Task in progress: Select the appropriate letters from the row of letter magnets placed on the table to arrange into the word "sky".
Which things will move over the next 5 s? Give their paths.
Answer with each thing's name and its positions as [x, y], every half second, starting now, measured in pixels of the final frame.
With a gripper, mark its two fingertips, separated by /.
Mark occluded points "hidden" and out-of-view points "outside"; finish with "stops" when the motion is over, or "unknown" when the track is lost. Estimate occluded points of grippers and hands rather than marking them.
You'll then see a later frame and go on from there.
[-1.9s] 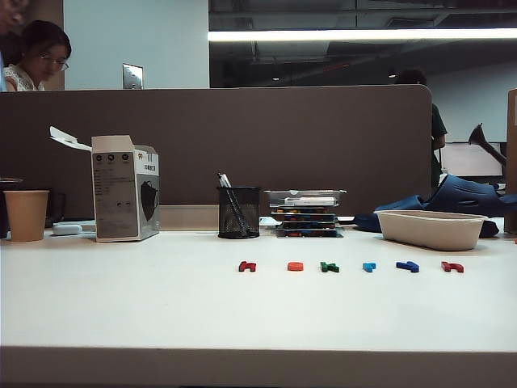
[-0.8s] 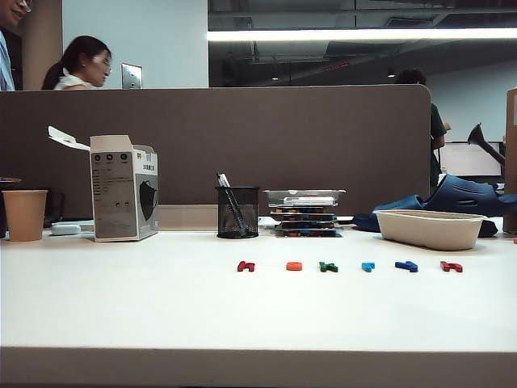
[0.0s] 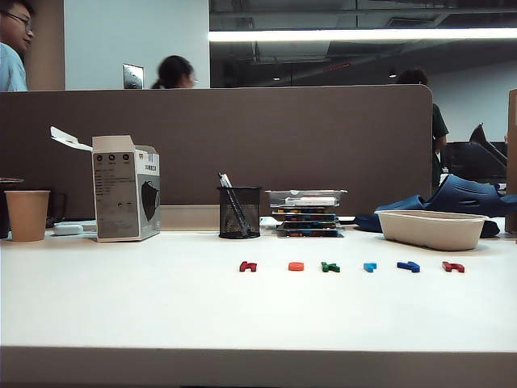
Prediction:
robot's right gripper: outside outside outside outside outside outside outside [315, 93]/[339, 103] [265, 205]/[300, 211] [274, 240]/[310, 244] [275, 256]/[311, 259]

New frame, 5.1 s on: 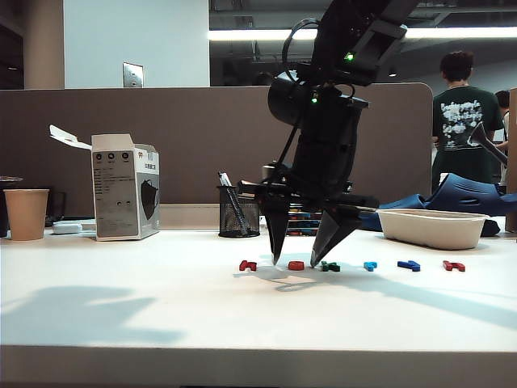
orange letter s magnet: [296, 266] [296, 266] [293, 266] [288, 267] [293, 273] [321, 290] [313, 294] [335, 291] stops
robot's right gripper: [274, 260]/[311, 262] [275, 262]/[304, 264] [281, 265]/[299, 266] [284, 266]/[297, 267] [287, 276]/[301, 278] [316, 292]/[332, 292] [291, 297]/[324, 296] [304, 271]/[347, 269] [291, 234]/[329, 237] [313, 250]/[348, 254] [302, 260]/[335, 264]

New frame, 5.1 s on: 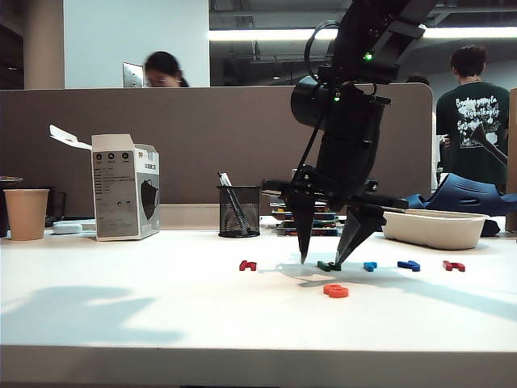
green letter k magnet: [329, 266] [328, 266] [330, 268] [345, 274] [377, 285] [393, 291] stops
robot's right gripper: [303, 260]/[336, 265] [313, 269]/[335, 270] [321, 271]/[333, 272] [335, 279]/[348, 279] [370, 293]/[384, 293] [390, 302]/[408, 301] [385, 299]/[416, 299] [397, 225]/[428, 226] [395, 218]/[419, 216] [404, 258]/[426, 256] [400, 265]/[422, 263]

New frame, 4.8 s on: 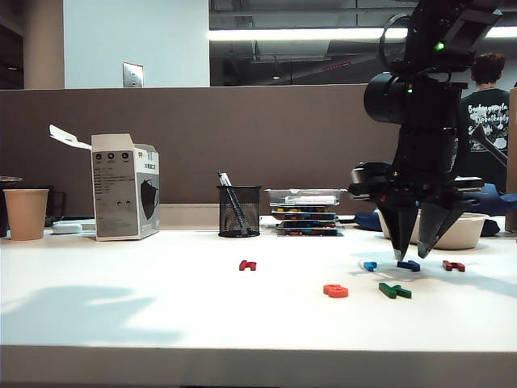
dark blue letter y magnet: [408, 266] [408, 266] [381, 259] [375, 258] [375, 258] [375, 258] [375, 258] [383, 260] [402, 265] [426, 273] [453, 283]
robot's right gripper: [400, 258]/[421, 255] [399, 265]/[420, 263] [407, 267]/[419, 265] [404, 262]/[417, 260] [363, 238]/[375, 238] [362, 245]/[374, 245] [361, 255]/[373, 255] [370, 259]/[379, 259] [391, 266]/[401, 266] [416, 275]/[427, 274] [437, 279]/[449, 278]

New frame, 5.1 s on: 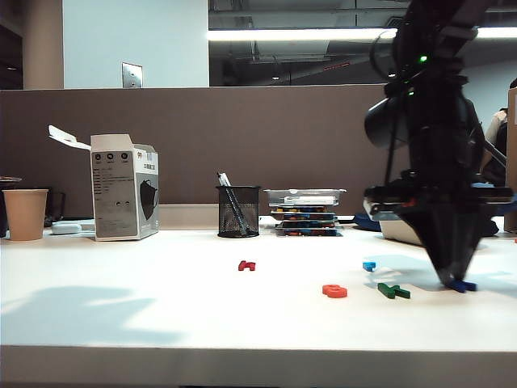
dark blue letter y magnet: [460, 285] [462, 292] [462, 297] [461, 297] [460, 297] stops
robot's right gripper: [447, 282]/[459, 281] [451, 293]/[464, 293] [425, 289]/[439, 290] [434, 292]/[449, 294] [444, 263]/[459, 264] [480, 266]/[481, 266] [488, 302]/[489, 302] [503, 278]/[504, 278] outside outside outside

